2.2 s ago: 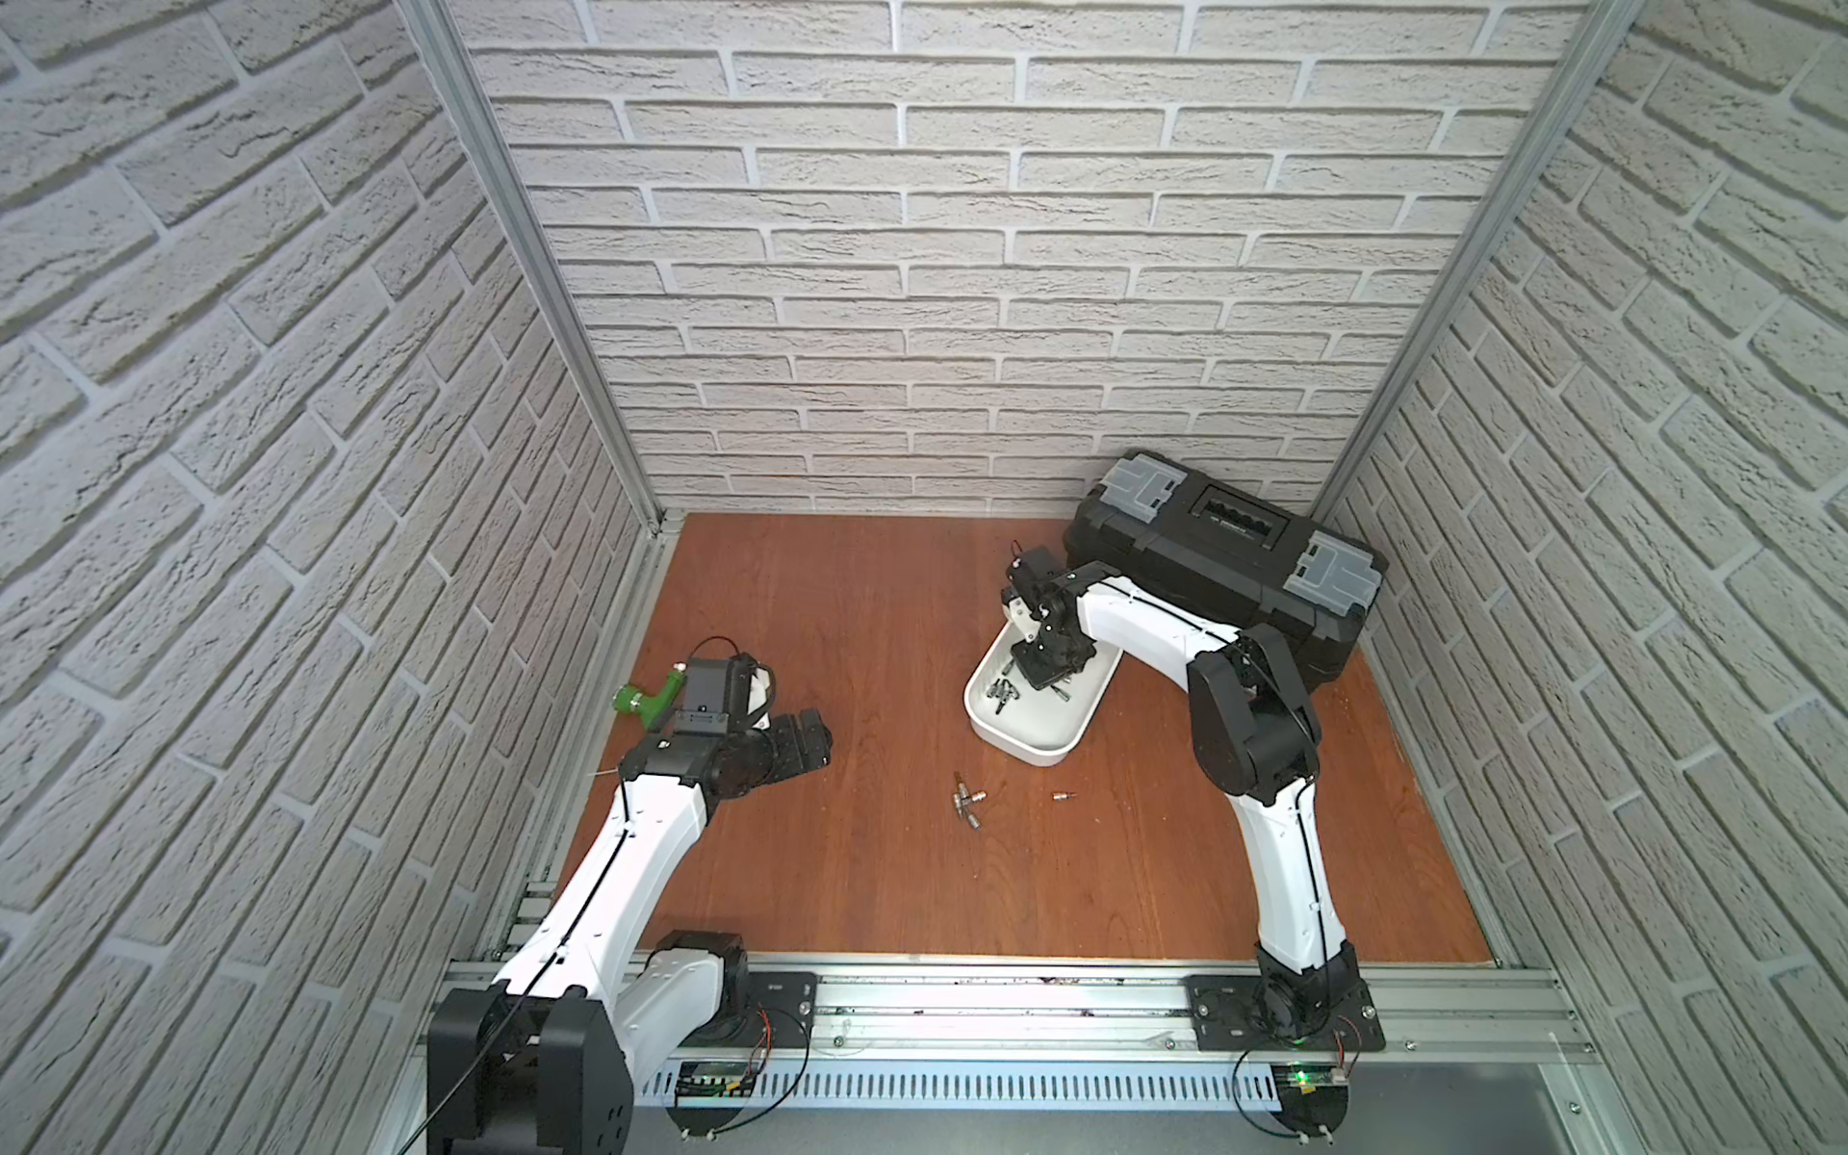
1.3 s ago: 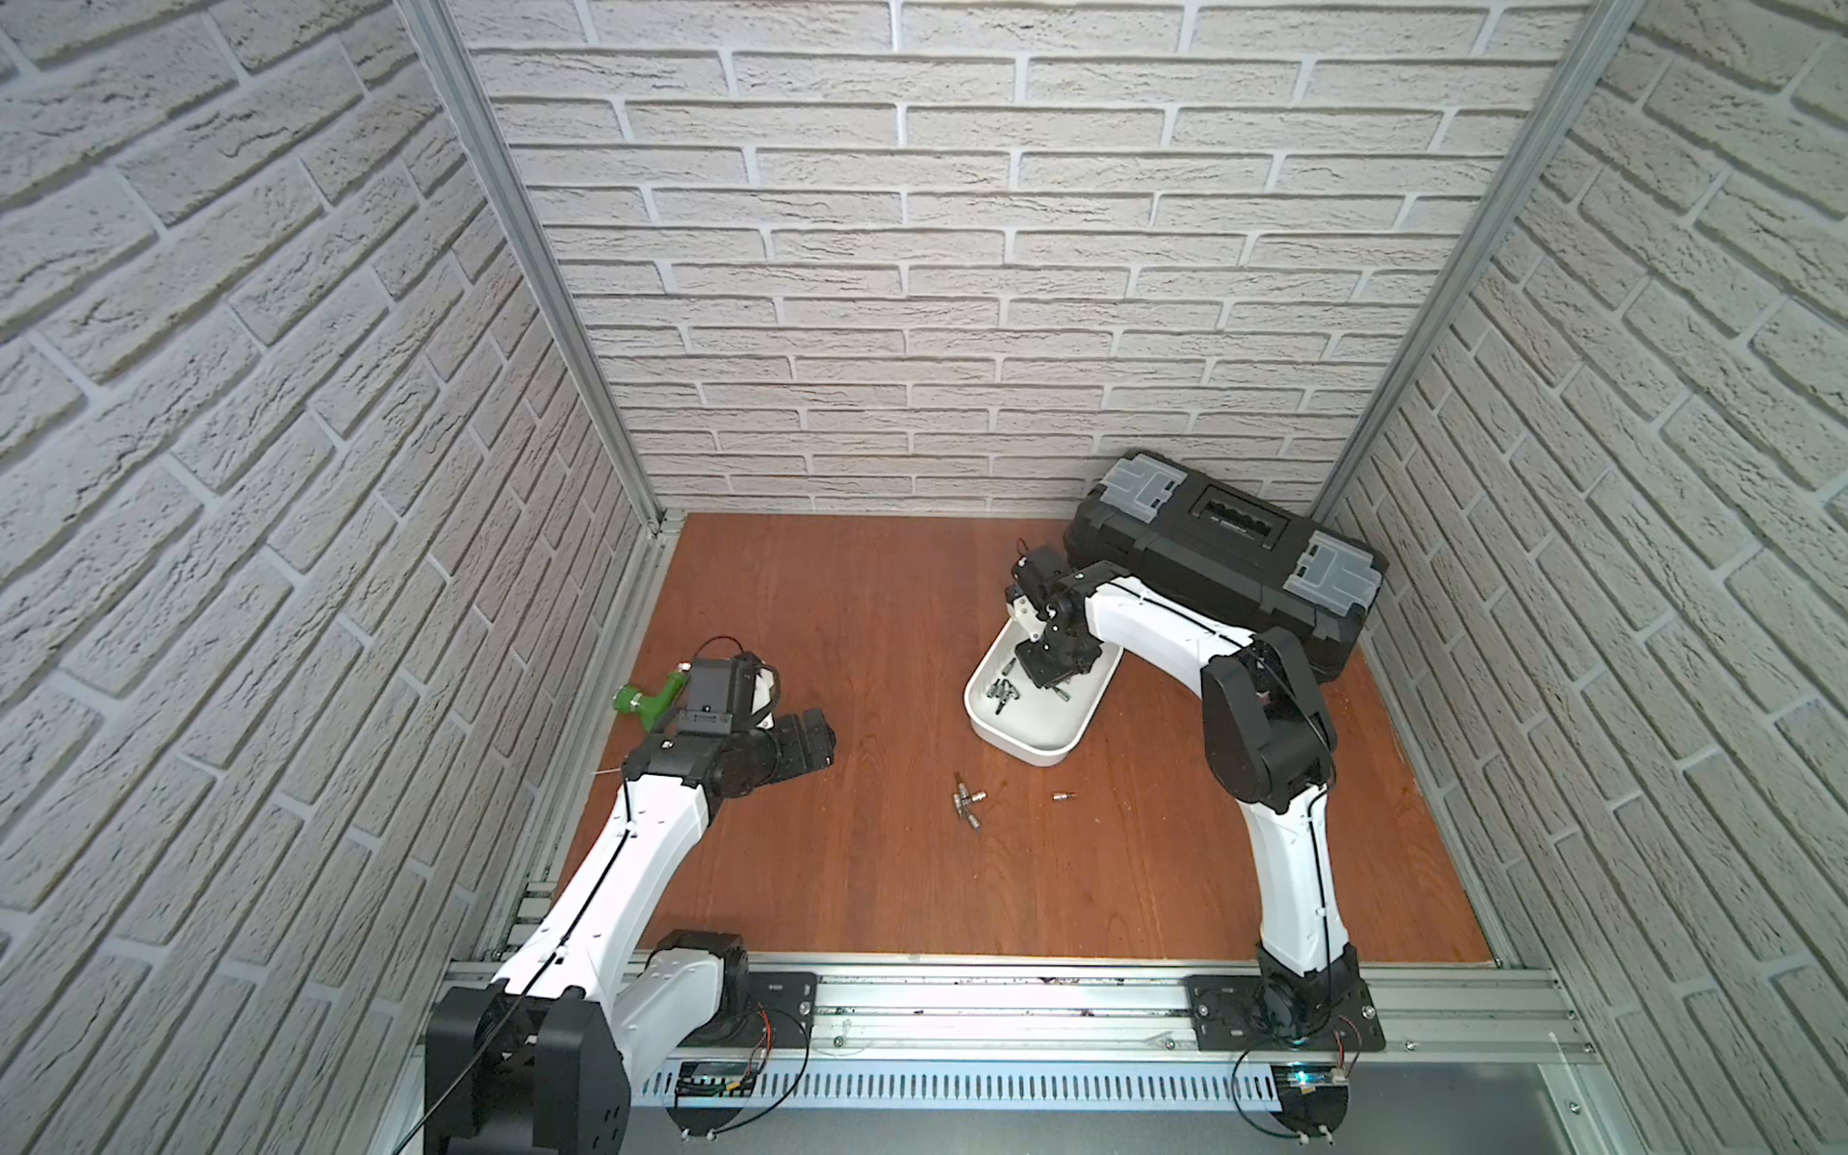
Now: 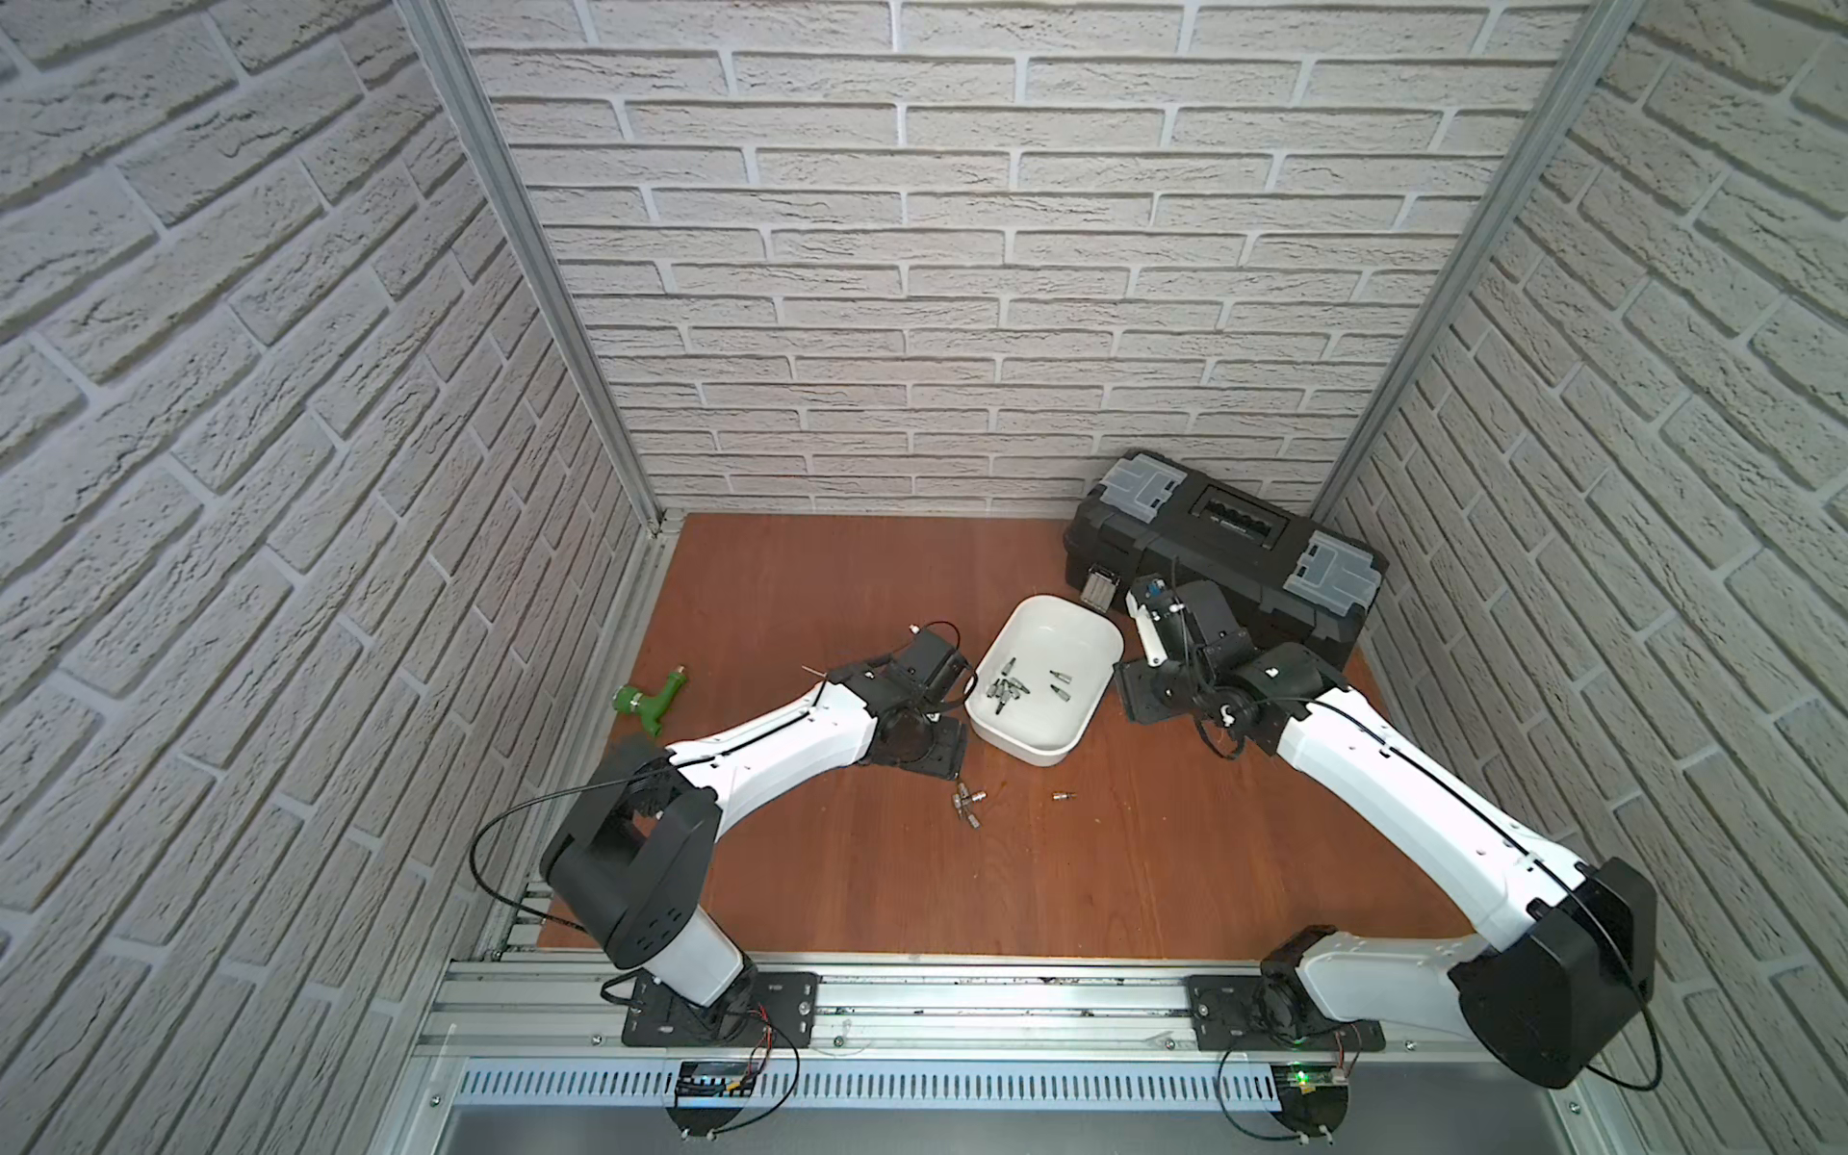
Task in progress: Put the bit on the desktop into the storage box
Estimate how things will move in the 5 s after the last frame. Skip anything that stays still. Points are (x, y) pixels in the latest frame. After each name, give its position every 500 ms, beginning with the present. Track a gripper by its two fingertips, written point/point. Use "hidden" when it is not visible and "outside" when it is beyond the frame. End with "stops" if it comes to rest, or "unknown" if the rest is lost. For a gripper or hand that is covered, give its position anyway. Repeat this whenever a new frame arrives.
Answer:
robot's left gripper: (908, 752)/(957, 762) (932, 788)/(962, 796) (944, 797)/(965, 803) (948, 802)/(964, 807) (946, 802)/(966, 808) (950, 805)/(963, 809) (946, 804)/(961, 809) (949, 805)/(956, 807) (937, 788)/(944, 791) (973, 688)/(981, 692) (1012, 663)/(1019, 667)
robot's right gripper: (1119, 682)/(1167, 669) (1129, 689)/(1204, 677) (1137, 687)/(1213, 677) (1140, 689)/(1216, 679) (1140, 688)/(1216, 679) (1140, 688)/(1216, 679) (1140, 688)/(1216, 679) (1140, 688)/(1216, 679) (1144, 686)/(1221, 677) stops

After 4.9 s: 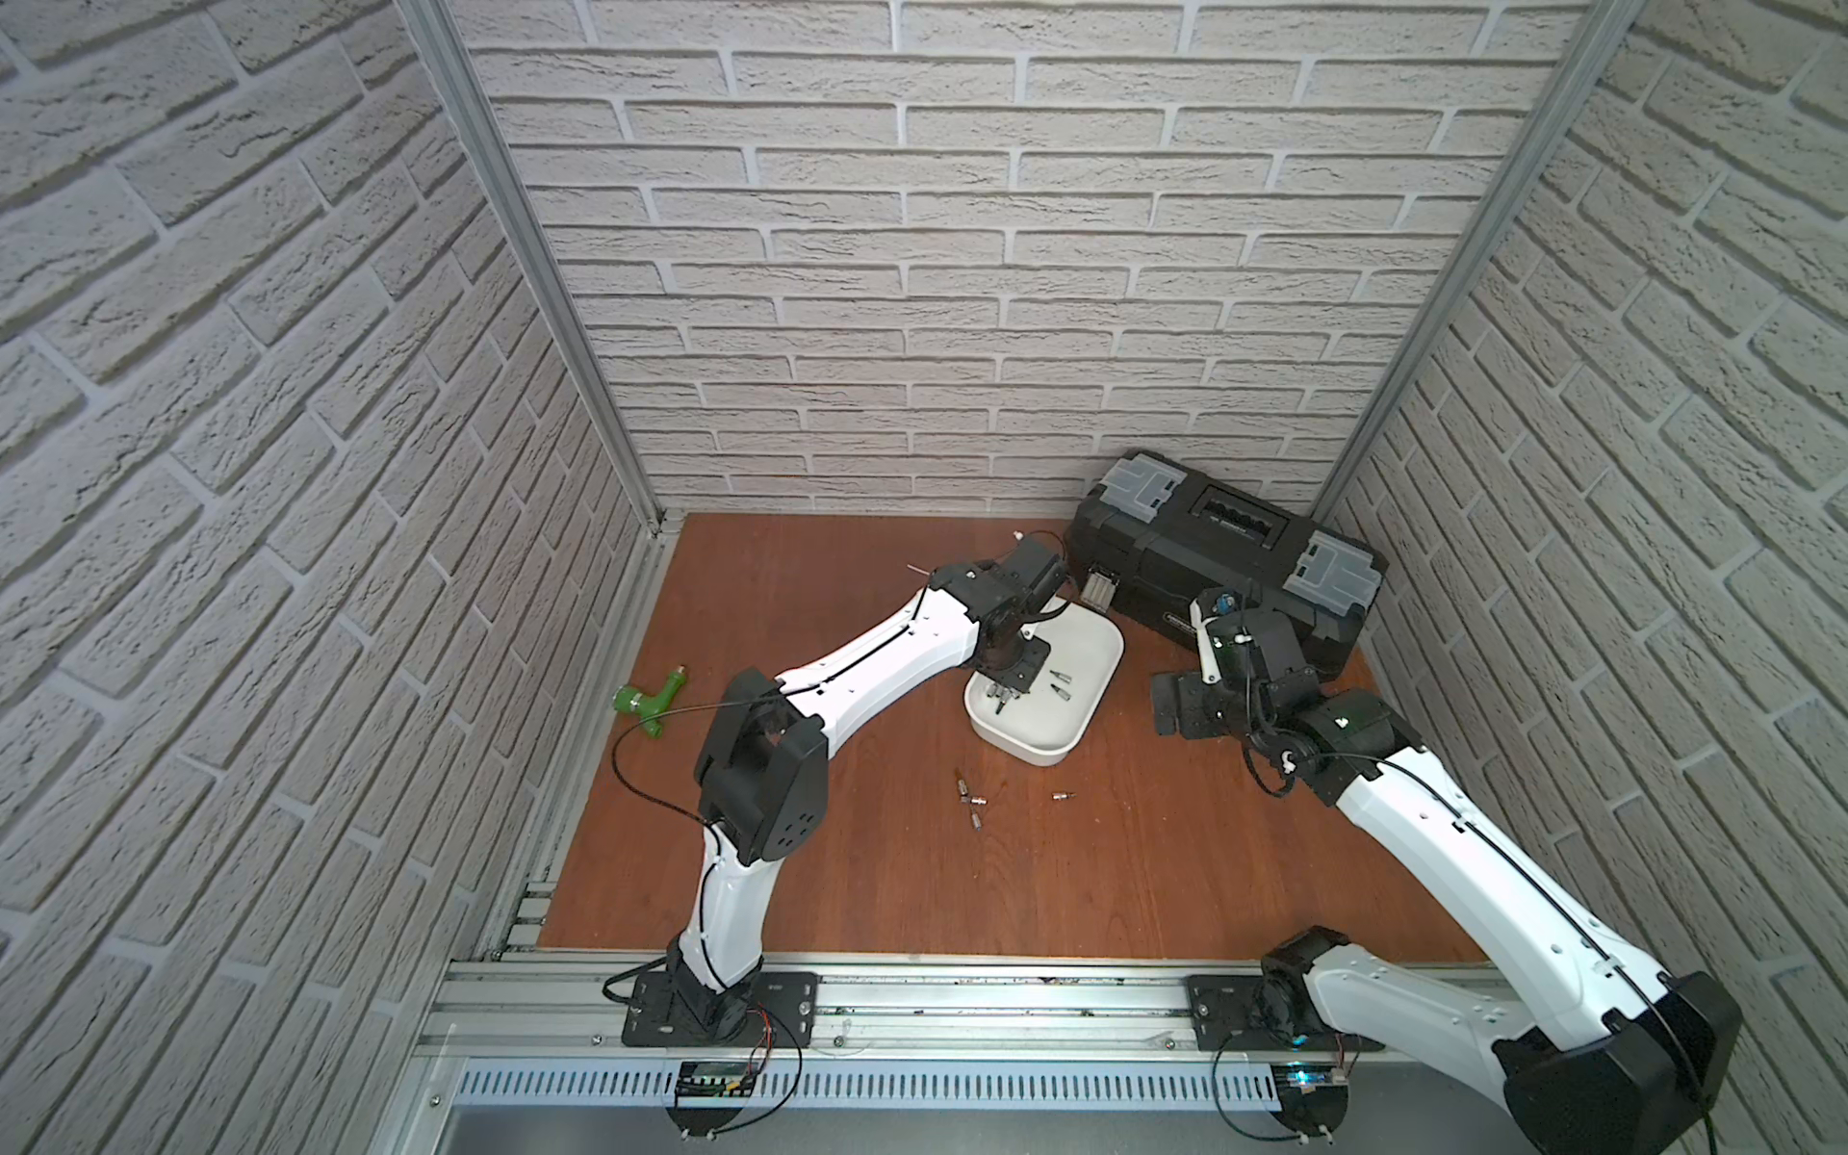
robot's left gripper: (1006, 665)/(1013, 669) (1023, 668)/(1030, 672) (1034, 672)/(1042, 677) (1031, 675)/(1045, 683) (1017, 655)/(1054, 676) (970, 681)/(1030, 717) (948, 762)/(1009, 795) (950, 802)/(995, 820) (956, 816)/(990, 830) (966, 821)/(986, 829) (972, 823)/(979, 827)

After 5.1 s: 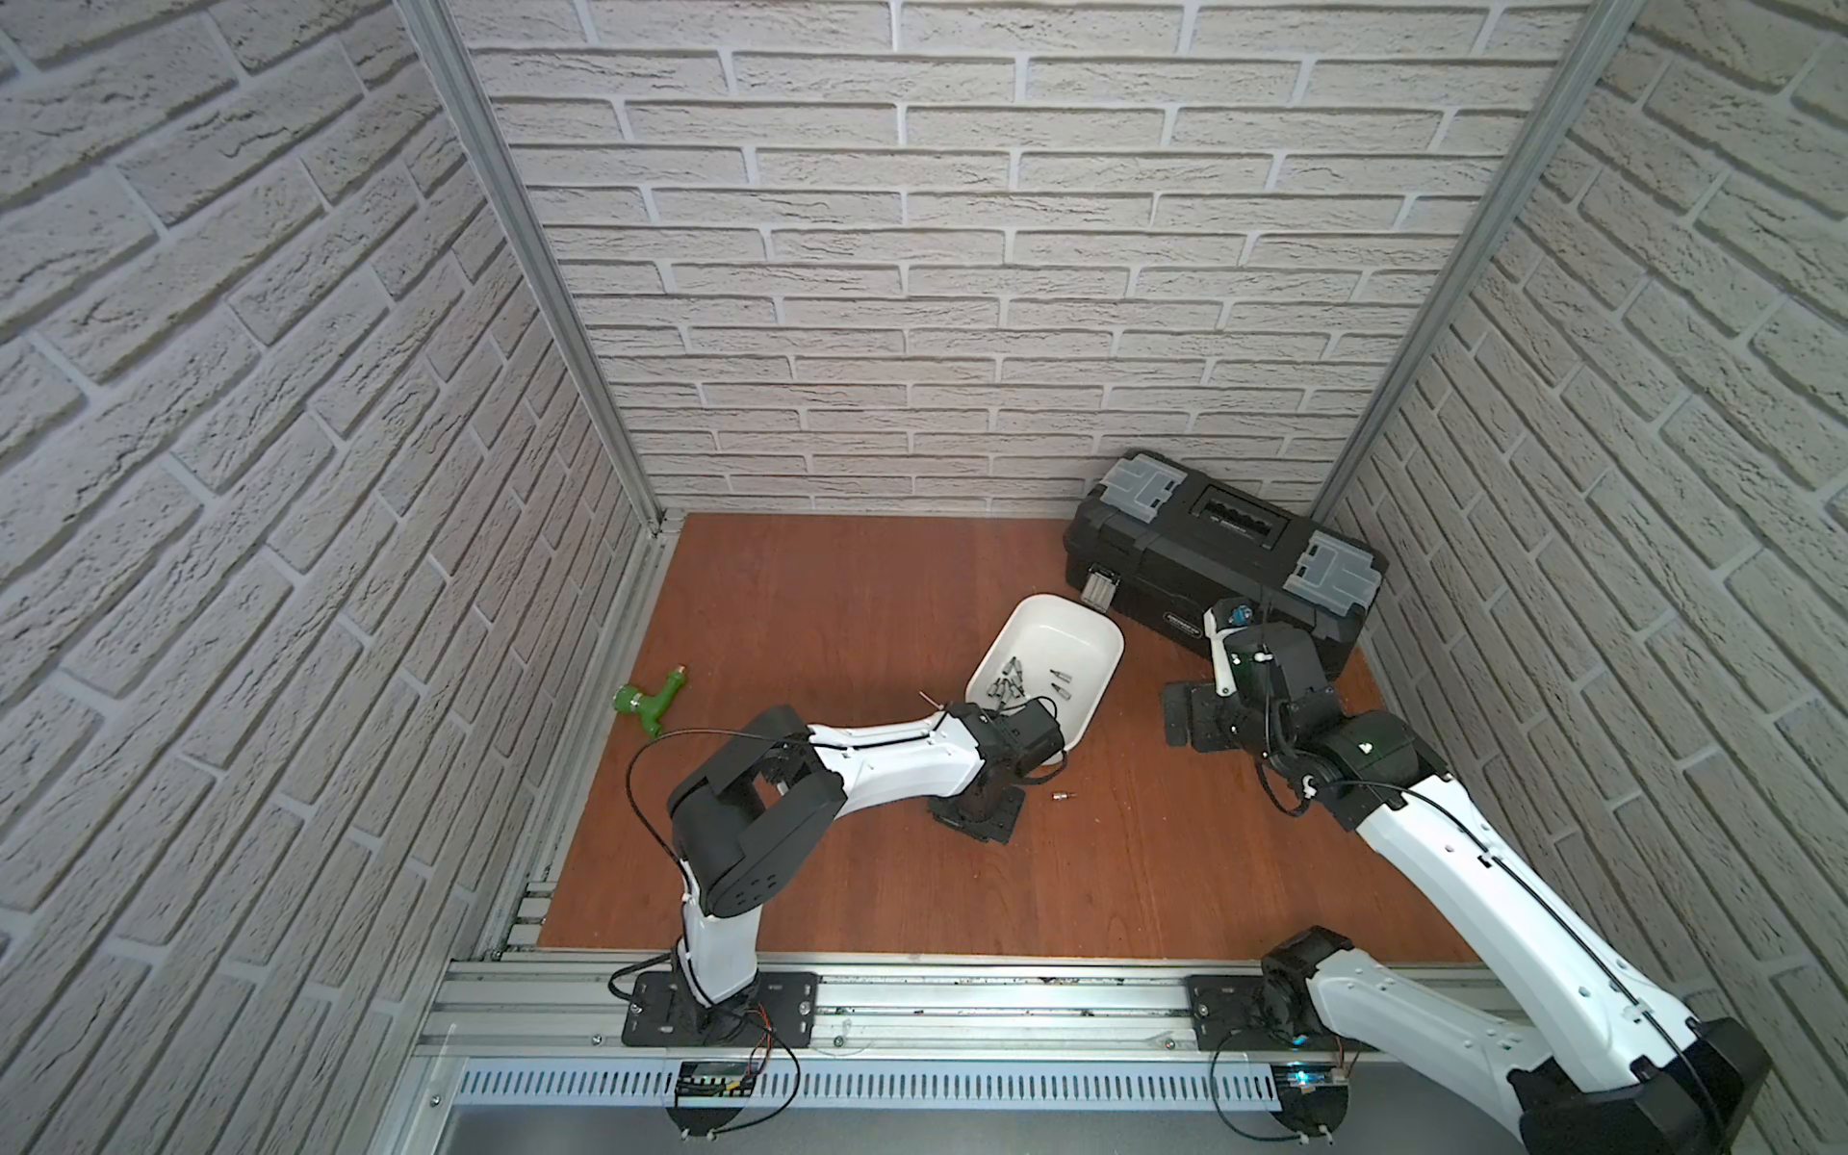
robot's left gripper: (971, 824)/(978, 827) (962, 811)/(969, 814) (957, 738)/(965, 741) (1002, 681)/(1009, 685) (1021, 674)/(1027, 677) (1033, 676)/(1039, 679) (1031, 687)/(1037, 691) (1030, 686)/(1041, 692) (1027, 678)/(1048, 689) (1018, 652)/(1046, 667) (963, 640)/(1010, 664)

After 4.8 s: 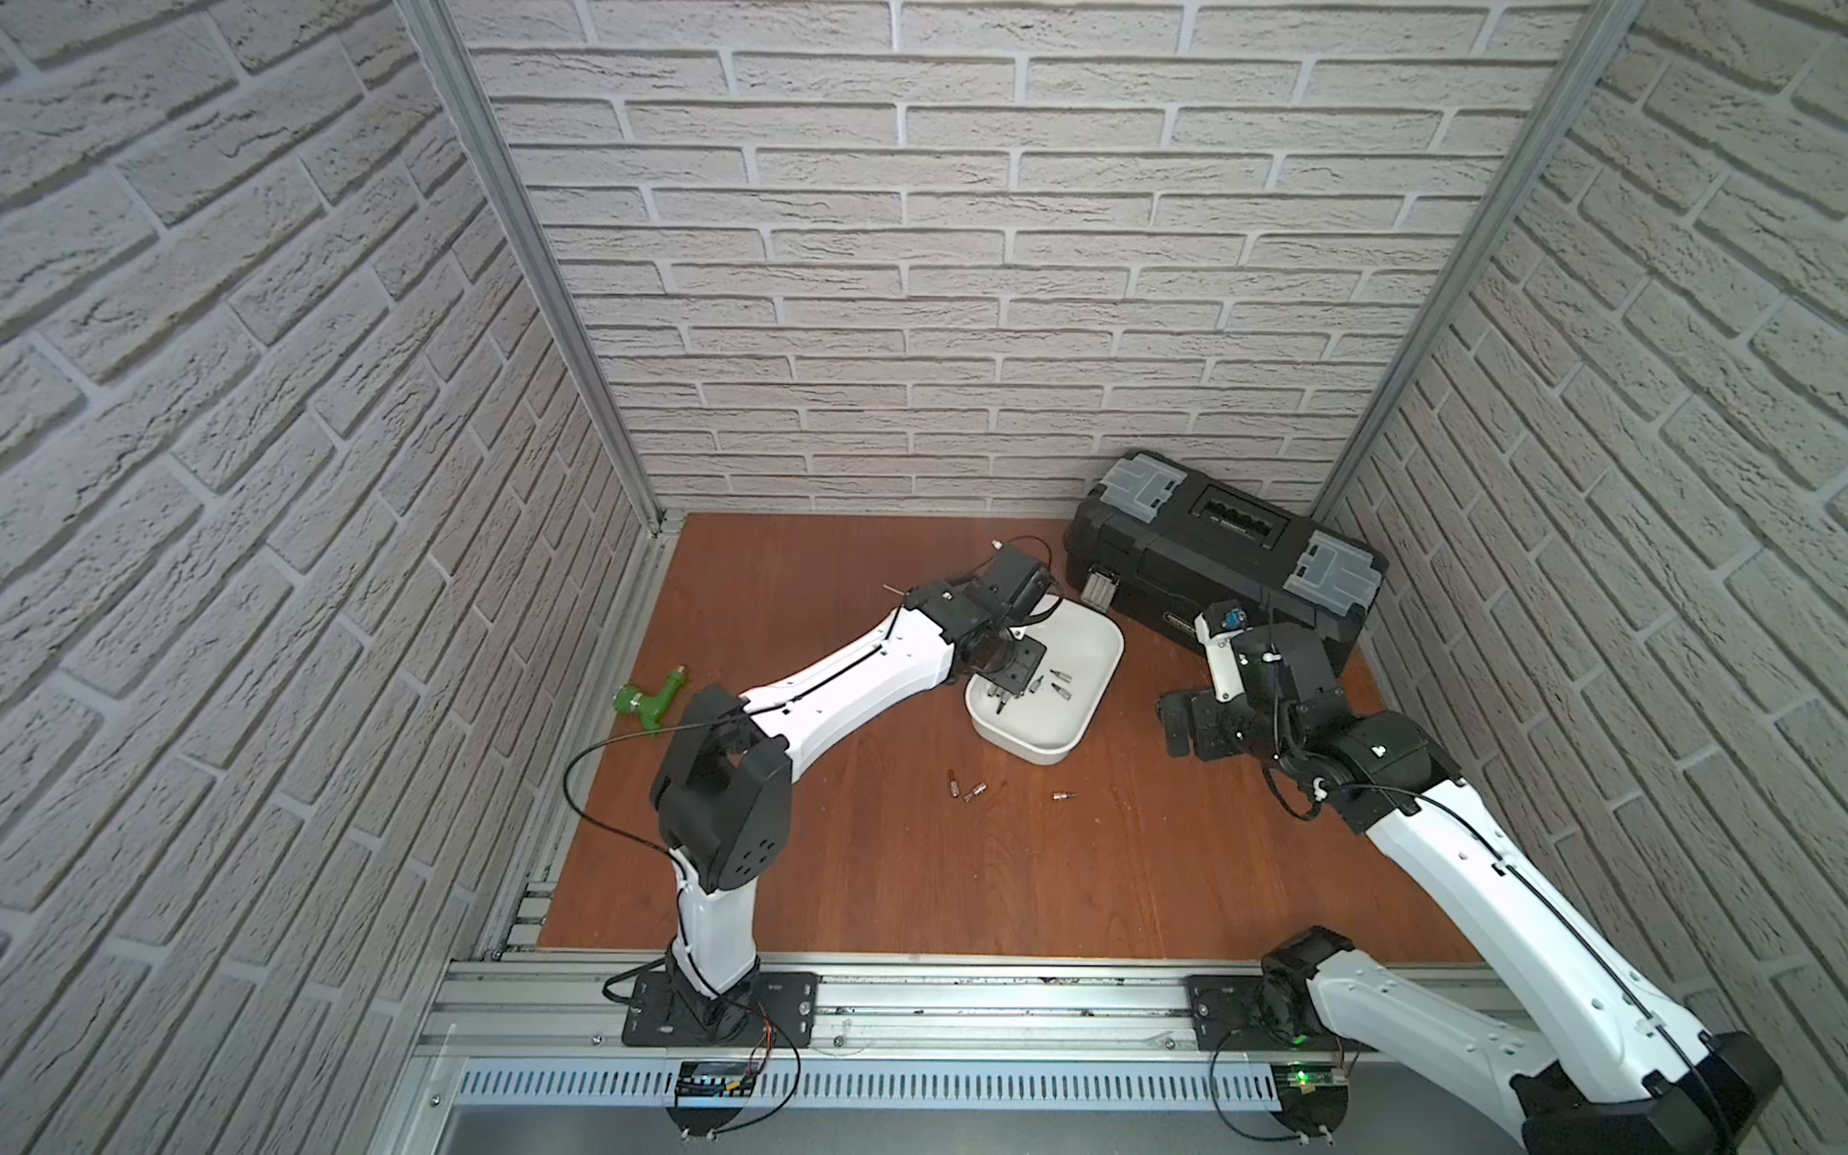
robot's left gripper: (989, 647)/(1028, 668) (909, 632)/(974, 661) (825, 648)/(903, 669) (780, 667)/(862, 680) (764, 683)/(846, 694) (760, 686)/(843, 696) (763, 689)/(845, 701) (768, 688)/(848, 700) (768, 688)/(848, 701) (767, 686)/(847, 699) (752, 693)/(833, 695)
robot's right gripper: (1159, 707)/(1237, 691) (1155, 711)/(1229, 685) (1116, 736)/(1181, 694) (1068, 794)/(1107, 736) (1049, 813)/(1065, 773) (1053, 821)/(1064, 786) (1058, 809)/(1068, 780) (1060, 818)/(1068, 790) (1059, 811)/(1062, 799) (1052, 797)/(1054, 789) (1038, 766)/(1041, 758)

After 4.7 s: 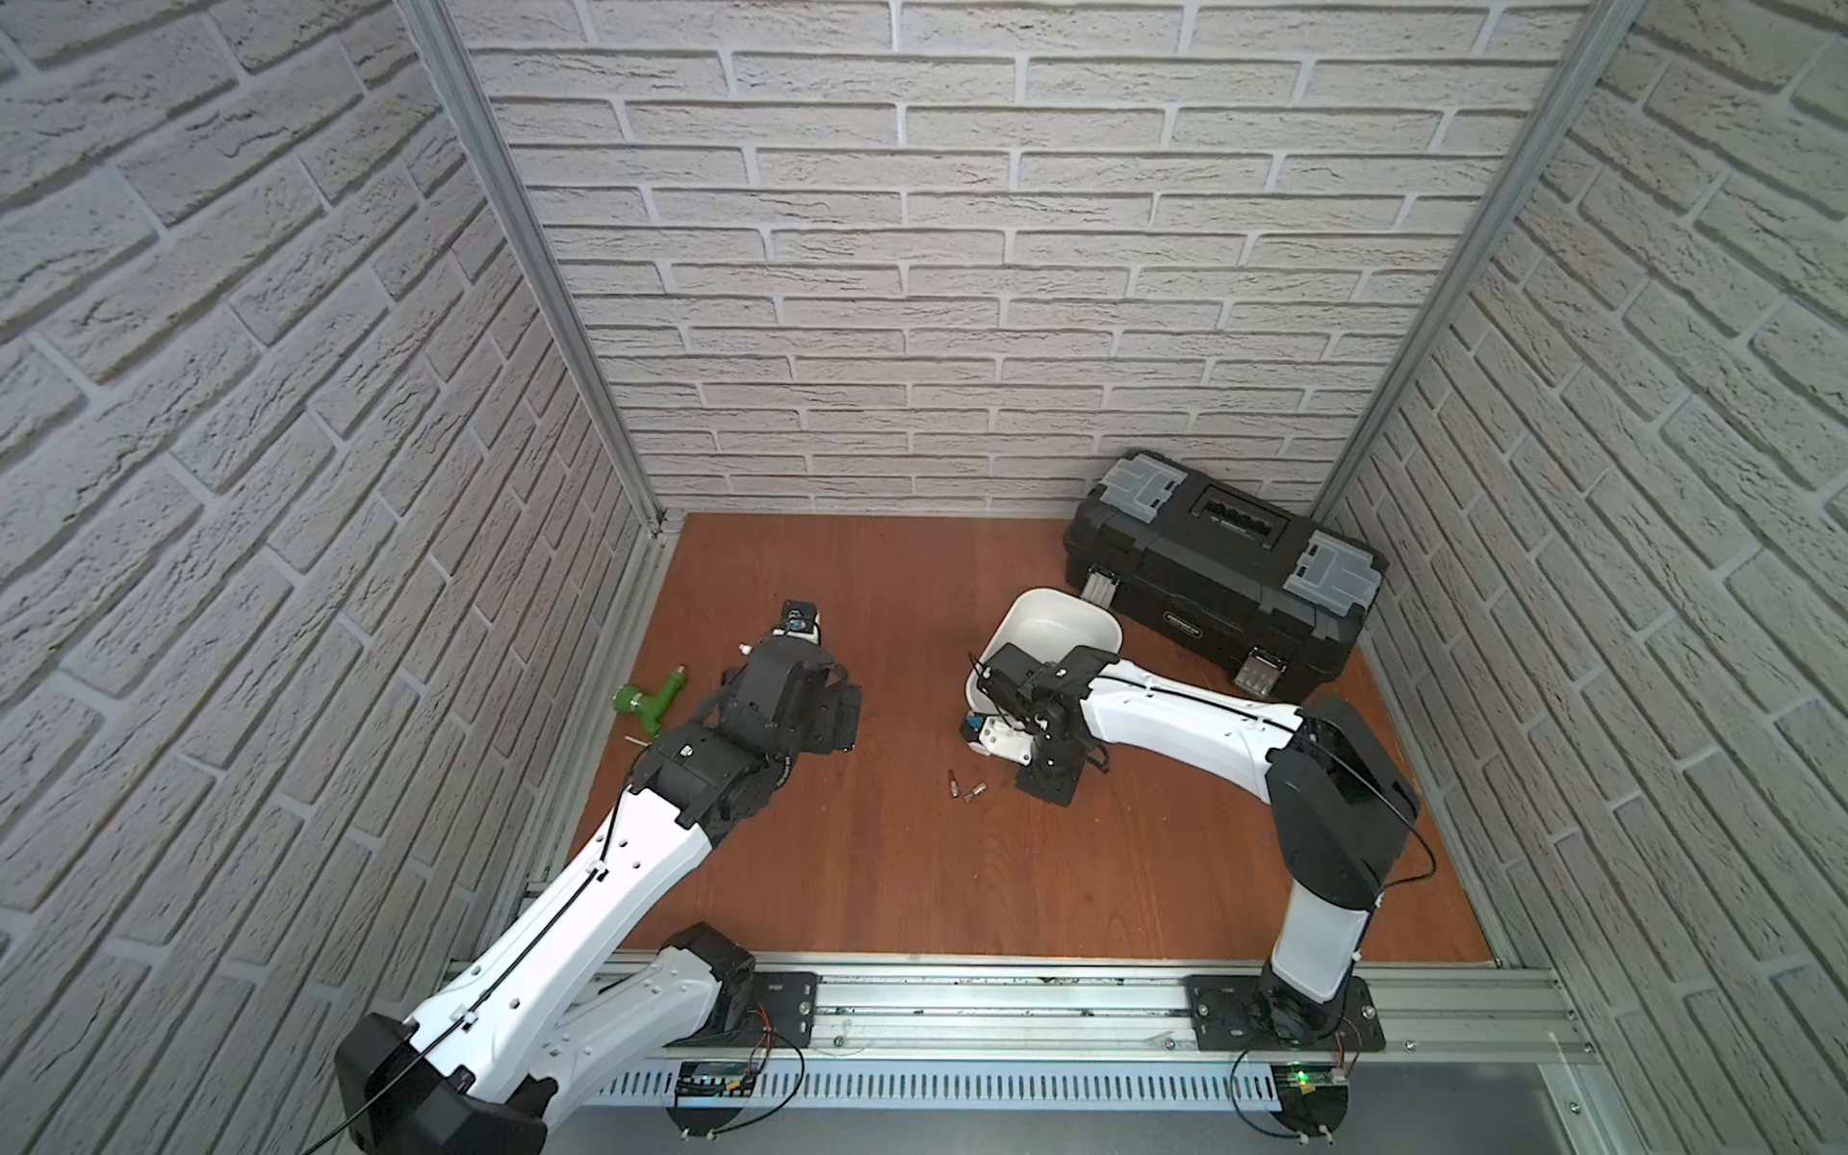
robot's left gripper: (763, 683)/(844, 692) (756, 697)/(836, 698) (784, 710)/(860, 718) (790, 711)/(865, 720) (794, 706)/(868, 716) (799, 702)/(872, 713) (806, 700)/(879, 715) (839, 703)/(910, 727) (863, 728)/(929, 755) (899, 732)/(954, 759) (937, 752)/(969, 769)
robot's right gripper: (1047, 788)/(1049, 780) (1037, 726)/(1042, 720) (1041, 667)/(1048, 662) (1039, 664)/(1046, 660) (1039, 661)/(1044, 656) (1037, 660)/(1045, 655) (1038, 667)/(1052, 657) (1058, 647)/(1080, 632) (1092, 659)/(1135, 638) (1127, 674)/(1202, 652) (1136, 683)/(1213, 663)

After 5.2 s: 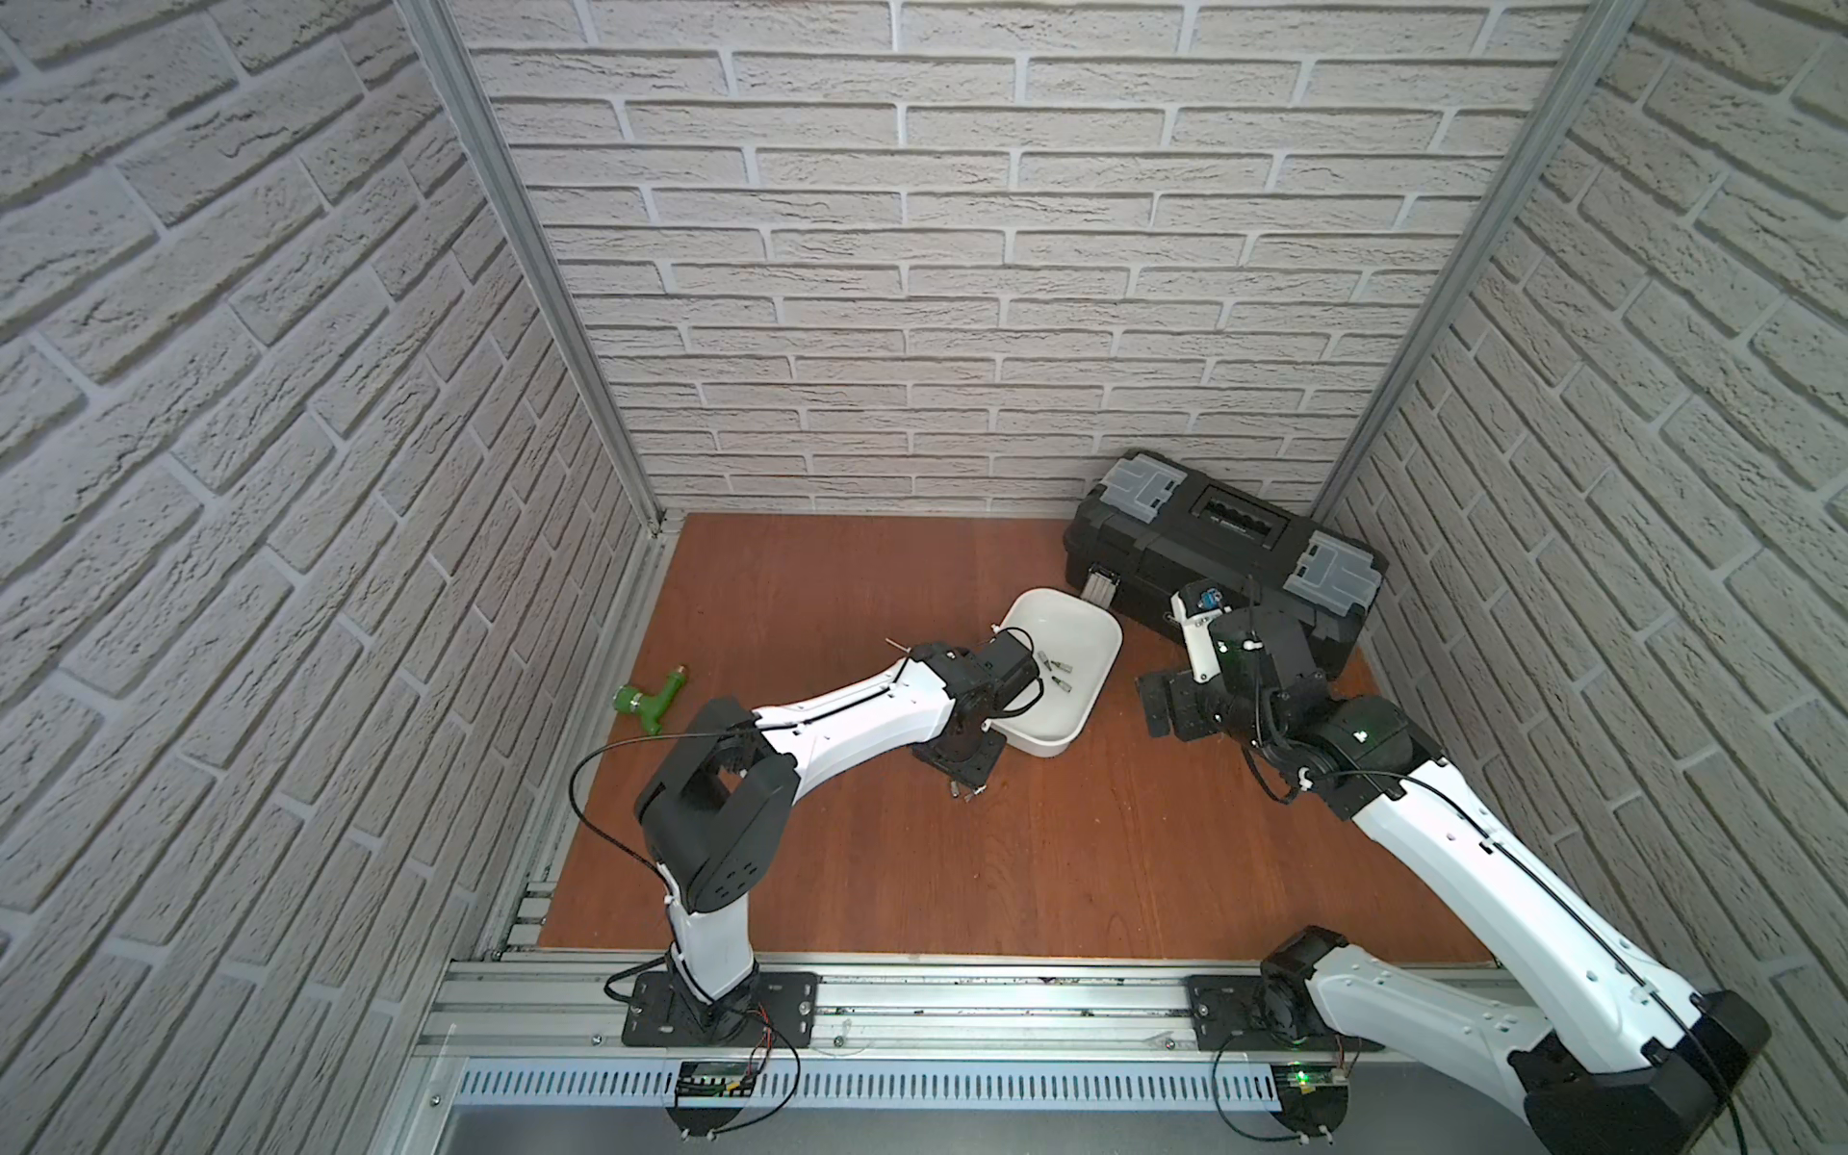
robot's left gripper: (944, 758)/(973, 774) (947, 772)/(973, 786) (940, 782)/(962, 793) (946, 783)/(963, 791) (948, 783)/(956, 787) (943, 786)/(950, 789) (950, 749)/(958, 753) (997, 678)/(1003, 682) (1030, 669)/(1036, 673) stops

